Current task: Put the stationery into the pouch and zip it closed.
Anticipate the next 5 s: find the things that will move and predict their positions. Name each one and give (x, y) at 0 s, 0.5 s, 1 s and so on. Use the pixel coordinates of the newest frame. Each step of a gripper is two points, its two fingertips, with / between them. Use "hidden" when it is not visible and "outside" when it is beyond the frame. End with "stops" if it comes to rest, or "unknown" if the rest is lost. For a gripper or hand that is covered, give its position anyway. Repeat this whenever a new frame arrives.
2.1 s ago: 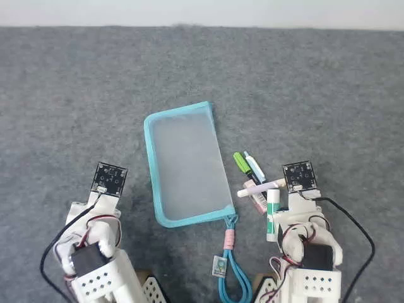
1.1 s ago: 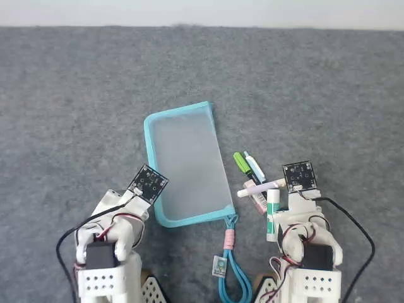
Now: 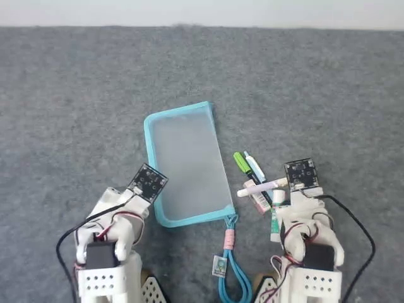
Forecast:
blue-trimmed mesh zipper pouch: (188, 164) (188, 164) (188, 164) (176, 157) (157, 146) (156, 147) (156, 147) (155, 148) (155, 148) (154, 149) (153, 153)
left gripper: (134, 202)/(138, 205) (118, 197)/(123, 198) (104, 194)/(109, 194) (96, 190)/(101, 190) (96, 192)/(101, 192) (98, 192)/(103, 192) (98, 192)/(103, 192) (99, 190)/(104, 190) (99, 189)/(105, 189) (109, 183)/(116, 184) (153, 163)/(171, 167)
right gripper: (288, 203)/(294, 203) (285, 195)/(294, 192) (208, 207)/(221, 193) (203, 196)/(218, 182) (201, 174)/(215, 163) (208, 174)/(223, 161) (210, 191)/(226, 177) (207, 191)/(223, 177) (204, 191)/(220, 176) (205, 190)/(220, 175) (219, 188)/(236, 171)

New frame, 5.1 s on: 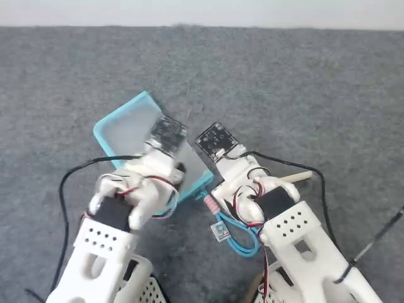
blue-trimmed mesh zipper pouch: (152, 153) (152, 153) (152, 153) (152, 153) (152, 153) (154, 153) (163, 149) (167, 142) (146, 139) (159, 135) (177, 131)
left gripper: (162, 158)/(182, 163) (145, 151)/(184, 157) (122, 156)/(157, 157) (111, 158)/(138, 160) (111, 157)/(138, 158) (110, 156)/(137, 156) (112, 151)/(139, 152) (136, 151)/(170, 154) (143, 146)/(181, 150) (110, 148)/(149, 146) (103, 150)/(141, 149)
right gripper: (222, 187)/(239, 170) (236, 162)/(256, 146) (221, 184)/(239, 169) (206, 193)/(223, 177) (206, 197)/(218, 187) (213, 194)/(219, 189) (229, 160)/(235, 156) (213, 131)/(219, 126) (196, 143)/(201, 138) (206, 183)/(212, 178) (213, 189)/(219, 184)

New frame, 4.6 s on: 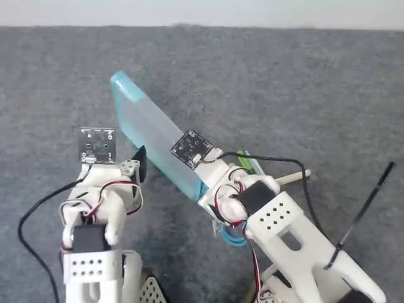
blue-trimmed mesh zipper pouch: (161, 136) (181, 129) (179, 133) (188, 119) (167, 135) (166, 145) (170, 146) (172, 138) (171, 136) (169, 134) (168, 117)
left gripper: (104, 149)/(143, 146) (102, 150)/(140, 150) (112, 150)/(147, 148) (150, 155)/(184, 163) (115, 151)/(147, 152) (117, 159)/(148, 162) (140, 169)/(173, 178) (147, 168)/(181, 177) (155, 167)/(198, 176) (156, 164)/(198, 171) (139, 155)/(184, 161)
right gripper: (208, 191)/(214, 186) (215, 188)/(220, 183) (214, 174)/(220, 169) (196, 145)/(201, 140) (193, 187)/(199, 182) (199, 194)/(205, 189) (204, 186)/(210, 181) (211, 169)/(217, 164) (210, 167)/(216, 162) (205, 170)/(211, 165) (206, 178)/(212, 173)

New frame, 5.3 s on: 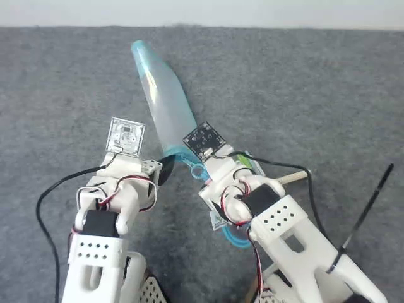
blue-trimmed mesh zipper pouch: (167, 107) (166, 107) (171, 106) (179, 104) (180, 105) (170, 108) (164, 118) (165, 119) (168, 119) (170, 118) (172, 120)
left gripper: (129, 150)/(175, 155) (128, 149)/(174, 154) (127, 149)/(172, 153) (127, 148)/(170, 152) (131, 144)/(166, 150) (137, 138)/(150, 147) (132, 149)/(140, 150) (133, 151)/(141, 151) (134, 150)/(145, 152) (136, 149)/(149, 153) (137, 152)/(150, 156)
right gripper: (206, 182)/(212, 177) (206, 181)/(212, 176) (199, 184)/(205, 179) (190, 190)/(196, 185) (187, 191)/(193, 186) (191, 187)/(197, 182) (219, 179)/(224, 174) (219, 170)/(225, 165) (213, 159)/(218, 154) (206, 149)/(212, 144) (206, 148)/(211, 142)

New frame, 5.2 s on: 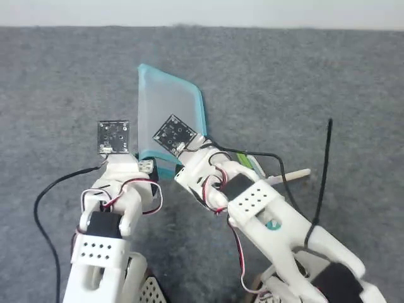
blue-trimmed mesh zipper pouch: (172, 121) (177, 123) (189, 131) (179, 131) (168, 130) (162, 130) stops
green and white glue stick: (276, 221) hidden hidden hidden hidden (276, 222) (278, 223) (283, 226) (299, 208) (309, 194) hidden
left gripper: (137, 153)/(150, 157) (145, 154)/(160, 153) (156, 159)/(163, 161) (141, 156)/(150, 160) (126, 153)/(138, 159) (117, 151)/(131, 158) stops
right gripper: (206, 148)/(211, 143) (210, 165)/(217, 159) (208, 172)/(218, 162) (230, 181)/(244, 170) (252, 190)/(270, 179) (256, 198)/(278, 184) (256, 205)/(280, 191) (266, 208)/(289, 196) (284, 192)/(305, 182) (297, 183)/(318, 175) (299, 192)/(321, 184)

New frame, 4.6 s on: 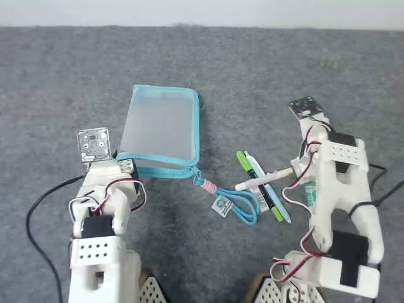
blue-trimmed mesh zipper pouch: (162, 130) (162, 130) (162, 130) (171, 128) (188, 128) (191, 129) (192, 128) (193, 128) (180, 119) (179, 116) (185, 124)
green and white glue stick: (311, 191) hidden hidden (296, 191) (247, 181) (218, 175) hidden hidden hidden (155, 120) (184, 101)
lavender and cream pen: (271, 177) (271, 176) (271, 175) (271, 175) (271, 175) (271, 175) (271, 175) (271, 175) (270, 167) stops
left gripper: (117, 151)/(131, 158) (117, 151)/(131, 158) (117, 151)/(131, 158) (131, 149)/(142, 157) (146, 145)/(156, 155) (149, 145)/(158, 155) (151, 146)/(160, 156) (154, 146)/(162, 156) (151, 146)/(160, 153) (151, 145)/(161, 151) (146, 145)/(156, 153)
right gripper: (299, 182)/(321, 174) (299, 194)/(321, 187) (304, 199)/(320, 193) (290, 193)/(303, 188) (242, 186)/(253, 179) (213, 178)/(223, 170) (207, 172)/(217, 164) (201, 167)/(211, 158) (190, 138)/(204, 128) (182, 129)/(202, 116) (248, 154)/(269, 144)

